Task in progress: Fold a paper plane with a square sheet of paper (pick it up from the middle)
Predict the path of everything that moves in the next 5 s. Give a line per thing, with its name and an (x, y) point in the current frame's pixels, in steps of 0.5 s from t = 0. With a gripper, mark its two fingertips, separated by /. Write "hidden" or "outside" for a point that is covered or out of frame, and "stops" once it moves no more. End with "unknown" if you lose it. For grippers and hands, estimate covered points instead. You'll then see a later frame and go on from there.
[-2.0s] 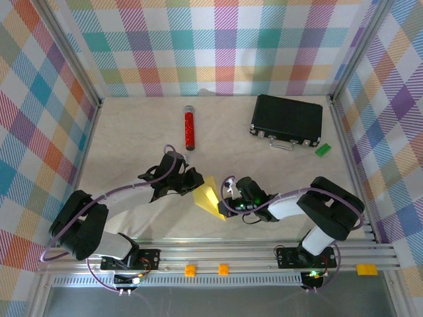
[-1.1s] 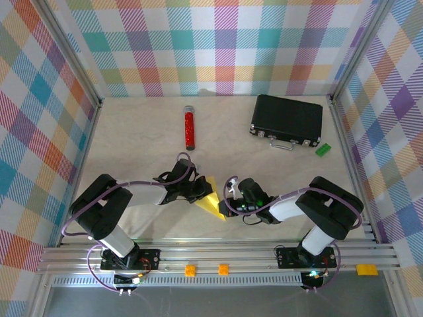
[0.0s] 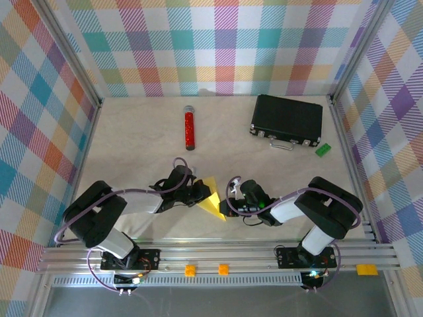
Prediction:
robot's right gripper: (217, 208)/(218, 208) (217, 208)/(218, 208) (217, 209)/(217, 209) (217, 209)/(217, 209) (217, 209)/(217, 209) (218, 209)/(221, 209) (220, 213)/(223, 214) (221, 217)/(223, 217) (224, 219)/(225, 219) (223, 213)/(227, 214) (211, 207)/(212, 207)

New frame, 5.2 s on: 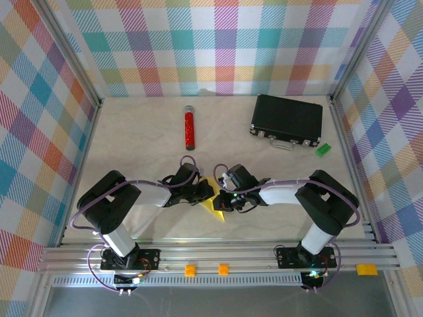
robot's right gripper: (212, 209)/(213, 209) (216, 212)/(216, 212) (211, 211)/(212, 211) (215, 216)/(216, 216) (216, 217)/(216, 217) (220, 220)/(220, 220) (220, 217)/(221, 217) (213, 206)/(213, 206) stops

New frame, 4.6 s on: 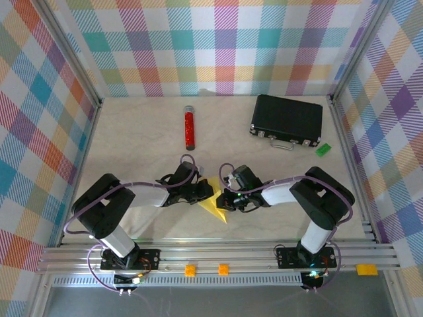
robot's left gripper: (213, 193)/(213, 193) (214, 198)/(214, 197) (208, 186)/(208, 186) (196, 173)/(196, 173) (205, 176)/(205, 176) (211, 189)/(211, 189) stops
robot's right gripper: (215, 207)/(216, 208) (216, 208)/(216, 208) (216, 208)/(216, 208) (216, 209)/(217, 209) (217, 211)/(218, 211) (218, 210)/(219, 210) (212, 205)/(212, 205) (215, 202)/(215, 202) (216, 208)/(217, 208) (219, 210)/(220, 210) (229, 221)/(229, 221)

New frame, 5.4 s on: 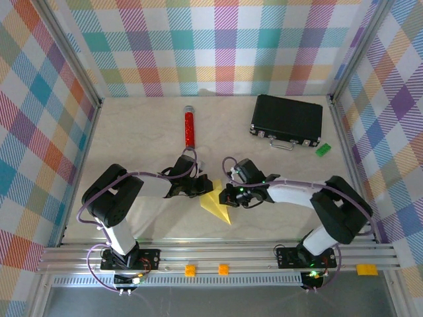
robot's left gripper: (212, 188)/(212, 188) (213, 182)/(214, 182) (216, 198)/(216, 198) (217, 202)/(217, 202) (211, 194)/(211, 193) (202, 178)/(202, 178) (202, 173)/(202, 173) (213, 188)/(213, 188) stops
robot's right gripper: (218, 203)/(219, 203) (221, 210)/(221, 210) (221, 210)/(221, 210) (221, 210)/(221, 210) (221, 210)/(221, 210) (221, 210)/(221, 210) (221, 209)/(222, 210) (227, 214)/(234, 216) (226, 219)/(227, 219) (222, 216)/(222, 217) (221, 212)/(221, 212)

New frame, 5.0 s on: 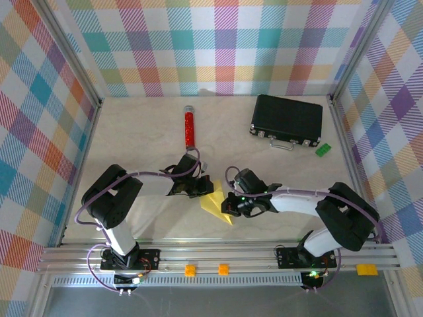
robot's right gripper: (221, 212)/(221, 212) (221, 214)/(221, 214) (227, 222)/(227, 222) (228, 220)/(232, 222) (228, 224)/(234, 227) (228, 223)/(234, 227) (230, 222)/(236, 226) (230, 224)/(236, 228) (230, 223)/(236, 228) (228, 222)/(234, 226) (233, 223)/(240, 227)

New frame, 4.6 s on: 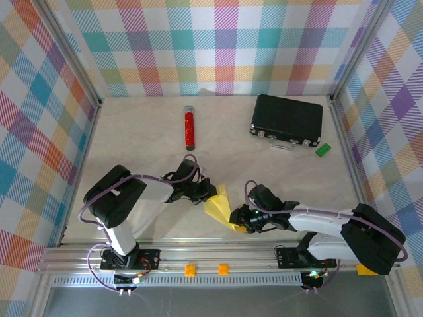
folded yellow paper: (217, 205) (215, 201) (216, 201) (217, 201) (217, 202) (217, 203) (217, 203) (217, 203) (224, 191) (232, 184) (231, 181)
robot's left gripper: (218, 195)/(218, 195) (214, 190)/(214, 190) (214, 189)/(214, 189) (214, 189)/(214, 189) (214, 190)/(214, 190) (216, 193)/(216, 193) (216, 193)/(216, 193) (216, 193)/(216, 193) (209, 178)/(214, 175) (190, 177)/(197, 174) (186, 189)/(194, 186)
robot's right gripper: (229, 223)/(234, 227) (233, 223)/(239, 227) (229, 222)/(235, 225) (232, 221)/(238, 224) (232, 221)/(237, 225) (232, 221)/(237, 225) (228, 217)/(233, 221) (228, 216)/(229, 217) (233, 209)/(233, 209) (246, 199)/(247, 199) (236, 199)/(236, 199)

